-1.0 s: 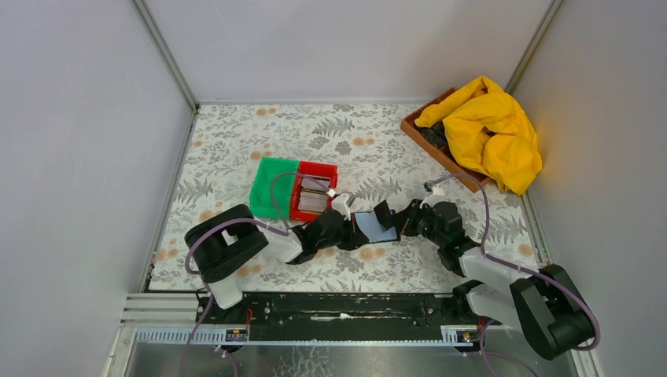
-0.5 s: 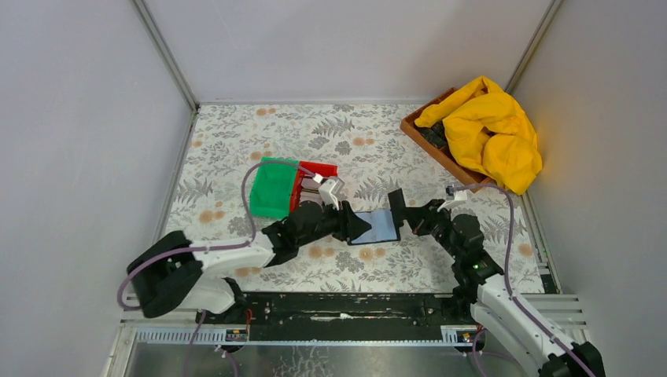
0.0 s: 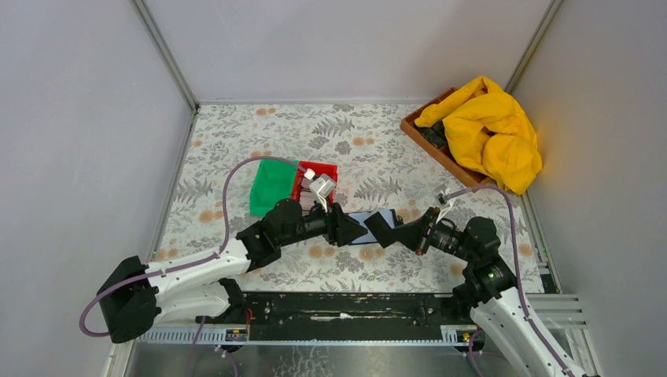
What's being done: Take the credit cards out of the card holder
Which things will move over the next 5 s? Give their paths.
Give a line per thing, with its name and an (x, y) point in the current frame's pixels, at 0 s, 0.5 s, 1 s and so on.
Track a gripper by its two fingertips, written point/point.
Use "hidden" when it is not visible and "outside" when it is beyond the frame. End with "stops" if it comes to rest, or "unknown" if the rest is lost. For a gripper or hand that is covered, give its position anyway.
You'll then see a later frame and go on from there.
black credit card: (379, 229) (376, 248) (376, 251) (362, 224) (331, 178) (317, 158) (321, 167) (314, 175) (319, 177) (318, 179) (317, 182)
robot's left gripper: (361, 225)/(369, 231) (362, 229)/(369, 237) (370, 250)/(371, 252) (369, 243)/(369, 243) (326, 173)/(326, 173) (315, 156)/(315, 156) (314, 166)/(314, 166) (312, 175)/(312, 175) (317, 175)/(317, 175) (312, 175)/(318, 172) (288, 162)/(301, 157)
robot's right gripper: (388, 230)/(388, 230) (384, 247)/(384, 247) (383, 249)/(383, 249) (384, 248)/(388, 240) (387, 243)/(395, 238) stops

